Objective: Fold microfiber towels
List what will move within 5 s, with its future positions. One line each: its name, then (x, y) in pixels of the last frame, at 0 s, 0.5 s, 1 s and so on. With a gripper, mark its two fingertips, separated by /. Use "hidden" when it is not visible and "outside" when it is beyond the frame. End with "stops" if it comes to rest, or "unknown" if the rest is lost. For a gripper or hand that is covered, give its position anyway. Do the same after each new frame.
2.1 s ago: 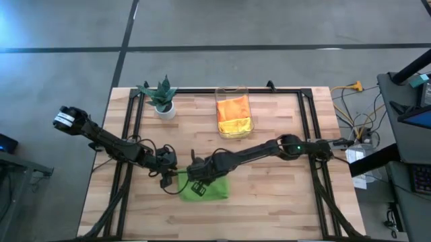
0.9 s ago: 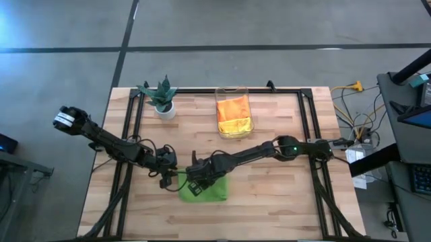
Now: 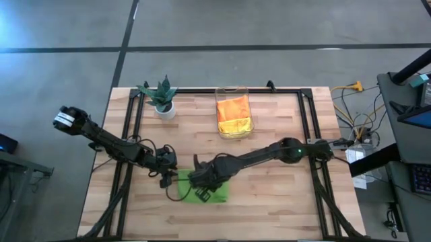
green microfiber towel: (203, 186) (205, 186) (217, 186) (225, 187) (230, 188) (230, 188) (232, 188) (234, 187) (236, 185) stops
robot's left gripper: (176, 169)/(177, 174) (176, 168)/(177, 174) (176, 169)/(177, 174) (176, 169)/(177, 174) (179, 171)/(180, 175) (199, 175)/(199, 176) (203, 180)/(203, 180) stops
robot's right gripper: (211, 185)/(211, 185) (230, 183)/(231, 183) (249, 183)/(249, 183) (265, 190)/(265, 190) (268, 181)/(272, 178) (251, 173)/(254, 168) (244, 178)/(246, 173) (253, 173)/(253, 173) (271, 165)/(271, 165) (278, 164)/(278, 163) (268, 168)/(268, 161)

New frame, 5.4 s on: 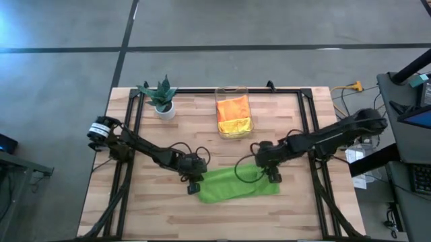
robot's right gripper: (262, 172)/(260, 165) (258, 167)/(258, 163) (259, 166)/(258, 162) (260, 162)/(260, 162) (262, 160)/(262, 160) (260, 164)/(260, 161) (259, 162)/(259, 160) (260, 162)/(259, 159) (260, 165)/(259, 160) (259, 163)/(259, 162) (265, 168)/(265, 168)

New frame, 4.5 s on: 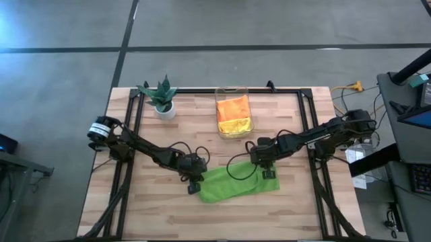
robot's left gripper: (201, 180)/(202, 180) (201, 180)/(201, 180) (201, 180)/(201, 180) (199, 171)/(199, 171) (195, 185)/(195, 185) (196, 182)/(196, 184) (207, 183)/(207, 186) (198, 172)/(198, 172) (203, 174)/(203, 174) (205, 175)/(205, 175) (207, 188)/(207, 188)
robot's right gripper: (259, 163)/(259, 162) (265, 168)/(265, 168) (277, 181)/(277, 181) (283, 188)/(282, 187) (256, 180)/(257, 178) (249, 186)/(250, 184) (249, 186)/(250, 185) (253, 191)/(254, 190) (259, 177)/(260, 175) (266, 174)/(269, 168) (262, 188)/(262, 180)

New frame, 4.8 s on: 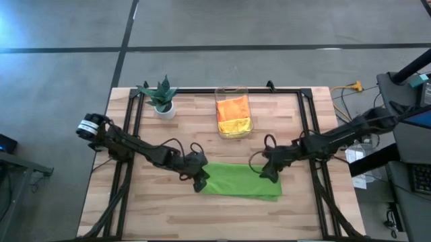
green microfiber towel: (239, 180) (239, 180) (239, 180) (239, 180) (238, 180) (238, 180) (237, 180) (236, 181) (237, 179) (237, 175) (239, 170)
robot's left gripper: (209, 176)/(209, 176) (207, 185)/(207, 185) (209, 183)/(209, 183) (207, 195)/(207, 195) (210, 188)/(209, 197) (210, 186)/(210, 197) (207, 184)/(207, 195) (199, 184)/(199, 185) (202, 182)/(202, 182) (201, 180)/(201, 180) (202, 168)/(202, 168)
robot's right gripper: (260, 176)/(263, 170) (266, 196)/(265, 186) (264, 201)/(264, 192) (264, 197)/(264, 193) (264, 195)/(264, 195) (265, 196)/(265, 196) (265, 196)/(265, 196) (266, 198)/(266, 197) (270, 196)/(270, 196) (269, 186)/(269, 185) (268, 174)/(268, 174)

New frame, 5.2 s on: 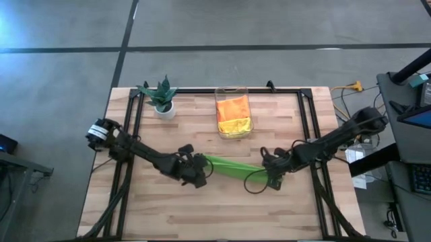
green microfiber towel: (240, 169) (240, 169) (241, 169) (241, 169) (241, 169) (240, 170) (236, 175) (233, 181) (230, 185) (230, 185) (229, 179)
robot's left gripper: (203, 163)/(203, 163) (196, 156)/(199, 161) (197, 152)/(200, 158) (200, 160)/(202, 166) (204, 147)/(205, 151) (206, 164)/(206, 166) (207, 155)/(207, 155) (199, 170)/(199, 170) (194, 193)/(194, 193) (201, 183)/(201, 183) (201, 183)/(201, 183)
robot's right gripper: (268, 173)/(268, 173) (270, 173)/(271, 170) (268, 167)/(269, 162) (242, 168)/(243, 165) (232, 189)/(234, 186) (227, 194)/(229, 191) (227, 194)/(229, 192) (243, 194)/(246, 192) (254, 209)/(255, 209) (263, 182)/(264, 182) (258, 159)/(260, 160)

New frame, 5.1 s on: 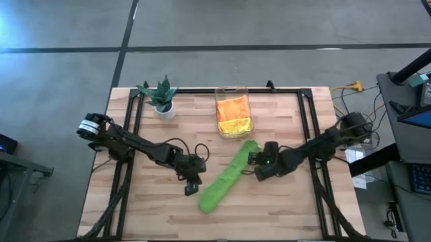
robot's left gripper: (201, 183)/(201, 183) (206, 182)/(206, 182) (212, 178)/(212, 178) (212, 178)/(212, 178) (213, 177)/(213, 177) (213, 176)/(214, 176) (213, 176)/(213, 176) (213, 181)/(213, 181) (227, 185)/(227, 185) (230, 178)/(230, 178) (227, 175)/(227, 175)
robot's right gripper: (257, 155)/(258, 155) (256, 155)/(260, 157) (251, 152)/(259, 159) (251, 146)/(259, 154) (250, 145)/(258, 152) (248, 144)/(257, 151) (250, 148)/(256, 151) (252, 149)/(254, 150) (252, 150)/(253, 150) (251, 155)/(253, 156) (247, 152)/(247, 153)

